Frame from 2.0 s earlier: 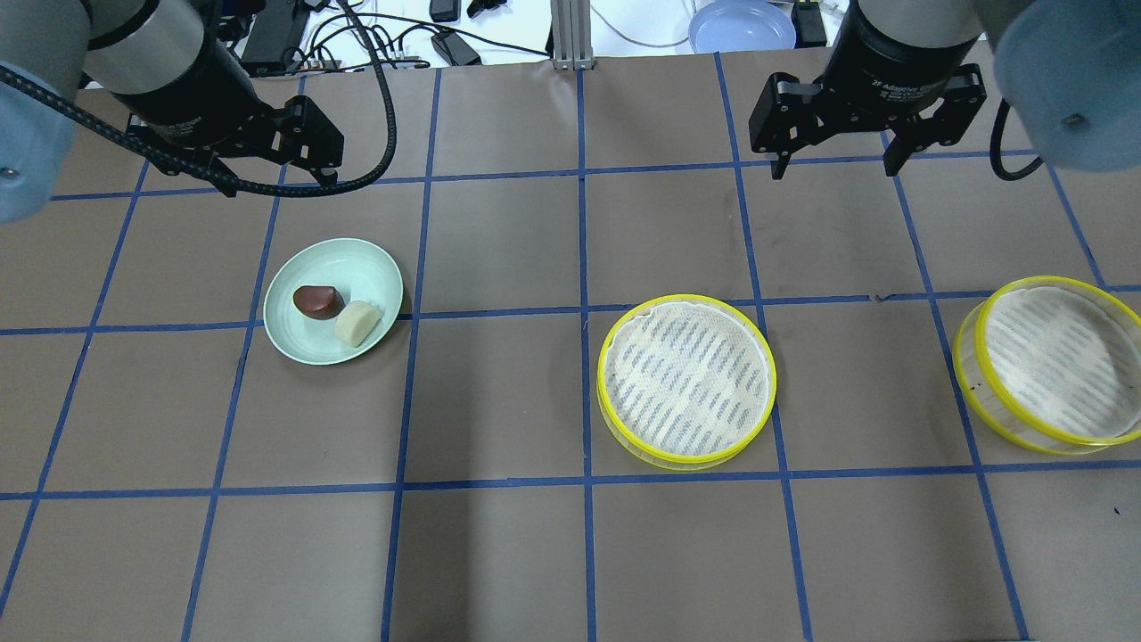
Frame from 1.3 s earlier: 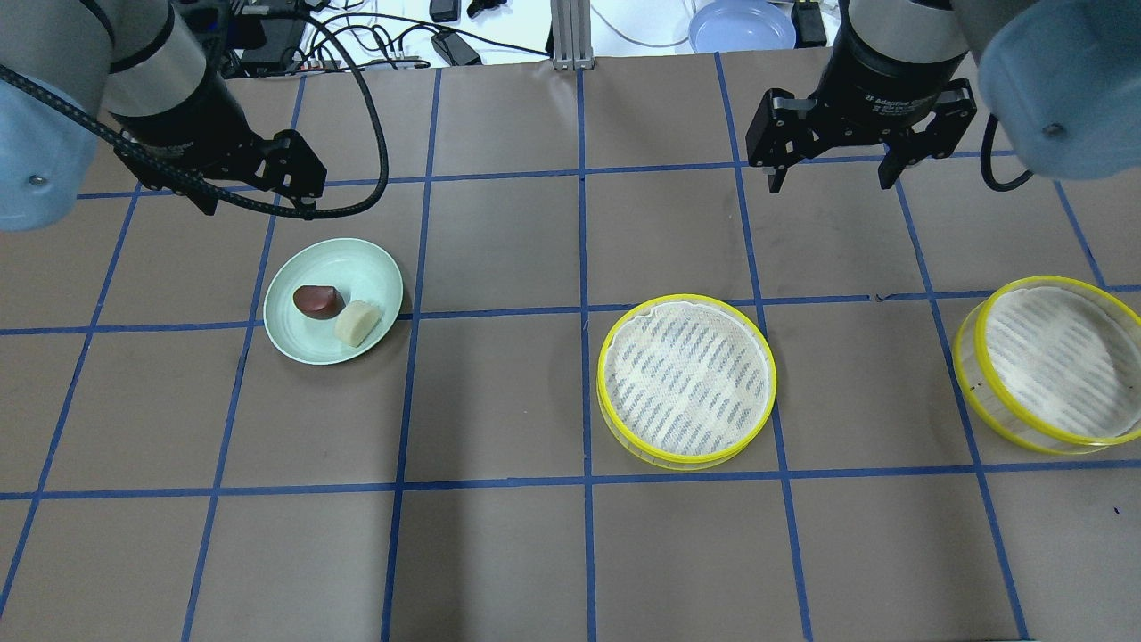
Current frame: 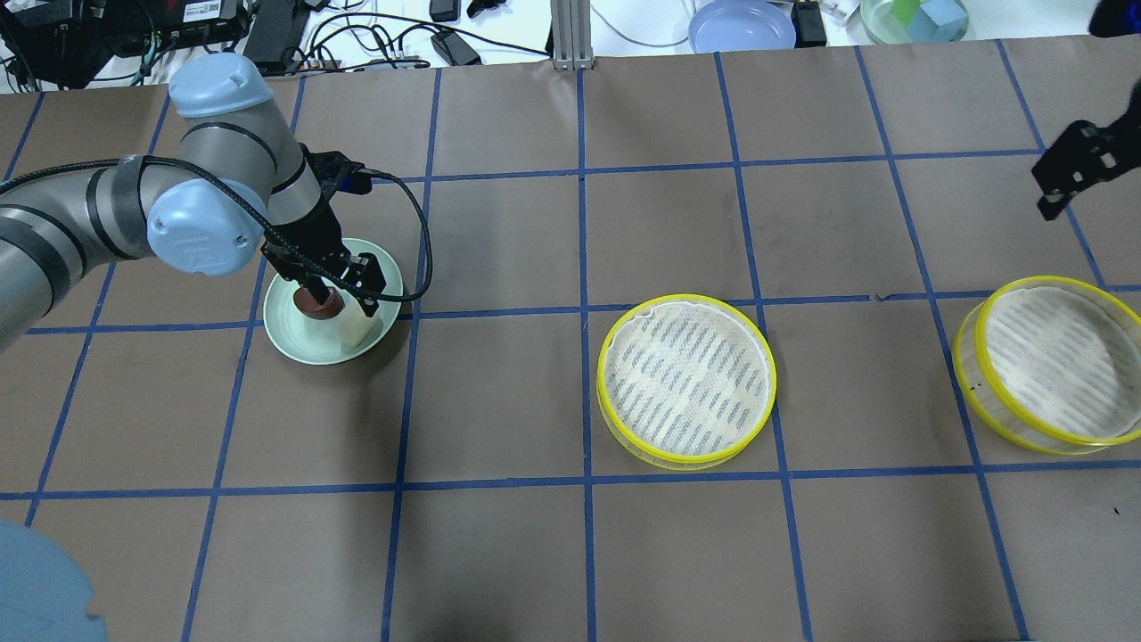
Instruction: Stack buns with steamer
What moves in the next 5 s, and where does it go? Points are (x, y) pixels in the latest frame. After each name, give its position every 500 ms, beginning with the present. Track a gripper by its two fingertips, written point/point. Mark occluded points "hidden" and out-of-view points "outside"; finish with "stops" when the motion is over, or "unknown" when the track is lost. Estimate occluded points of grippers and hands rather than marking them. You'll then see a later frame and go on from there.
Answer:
white bun: (357, 323) (357, 323) (355, 323) (358, 324) (363, 313) (418, 300) (531, 311) (596, 348) (631, 368) stops
yellow-rimmed steamer tray: (1054, 366) (1054, 366) (1054, 366) (1054, 366) (1065, 356) (1053, 337) (1005, 314) (952, 315) (910, 319) (882, 327) (867, 337)
robot's left gripper: (327, 301)/(372, 311) (333, 315)/(375, 326) (340, 321)/(381, 331) (360, 327)/(374, 331) (361, 317)/(367, 318) (399, 285)/(405, 285) (534, 309)/(539, 308) (626, 359)/(631, 358) (634, 375)/(641, 374) (612, 374)/(662, 365) (603, 370)/(671, 355)
robot's right gripper: (1047, 213)/outside outside outside (1139, 349)/outside outside outside (1092, 302)/(1100, 302) (1025, 308)/(1033, 308) (1014, 312)/(1022, 311) (981, 323)/(989, 323) (962, 337)/(970, 337)

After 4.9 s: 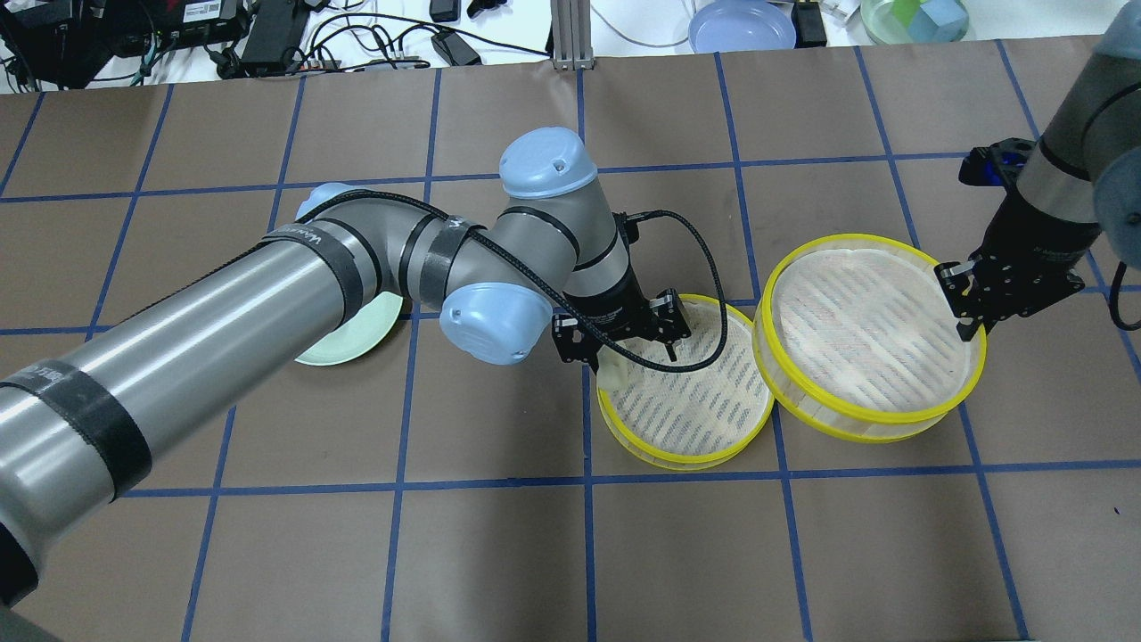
white bun: (620, 369) (679, 367) (678, 366) hidden hidden hidden hidden hidden hidden hidden hidden
brown bun: hidden hidden (317, 301) (317, 301) (317, 301) (317, 301) (317, 301) (317, 301) (319, 303) (315, 293) (364, 258)
yellow-rimmed steamer tray: (868, 337) (856, 339) (804, 339) (765, 348) (726, 357) (695, 364) stops
robot's left gripper: (603, 370)/(671, 356) (609, 368)/(677, 350) (519, 290)/(587, 276) (333, 229)/(402, 226) (279, 244)/(344, 246) (293, 267)/(352, 275) (290, 285)/(346, 294) (287, 295)/(342, 301) (299, 306)/(341, 310) (310, 298)/(322, 299) (354, 263)/(368, 262)
robot's right gripper: (965, 334)/(973, 334) (957, 339)/(965, 340) (895, 338)/(903, 338) (812, 352)/(820, 351) (789, 361)/(796, 361) (781, 360)/(788, 359) (778, 362)/(785, 362) (777, 364)/(784, 363) (771, 360)/(791, 359) (760, 288)/(838, 282) (783, 175)/(879, 167)

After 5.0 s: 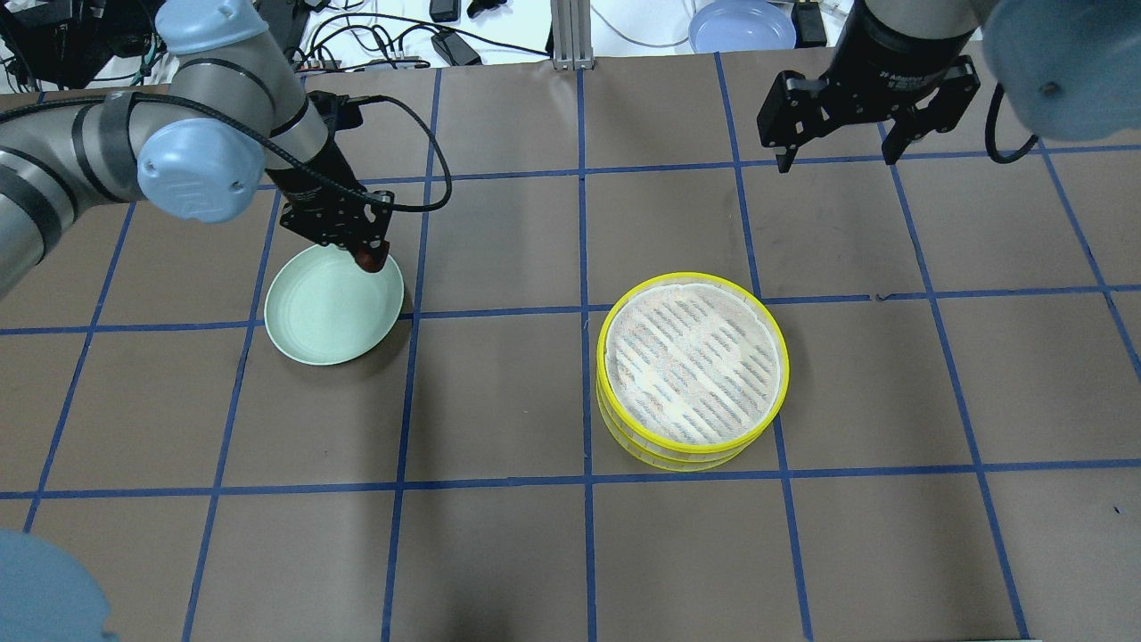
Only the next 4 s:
brown bun: (369, 255) (461, 293) (553, 330) (633, 359) (662, 363) stops
robot's left gripper: (364, 261)/(377, 260) (517, 281)/(528, 279) (603, 341)/(614, 340) (615, 364)/(644, 361) (597, 362)/(668, 349) (537, 304)/(614, 297) (380, 198)/(463, 191) (214, 161)/(308, 159) (175, 179)/(276, 176)

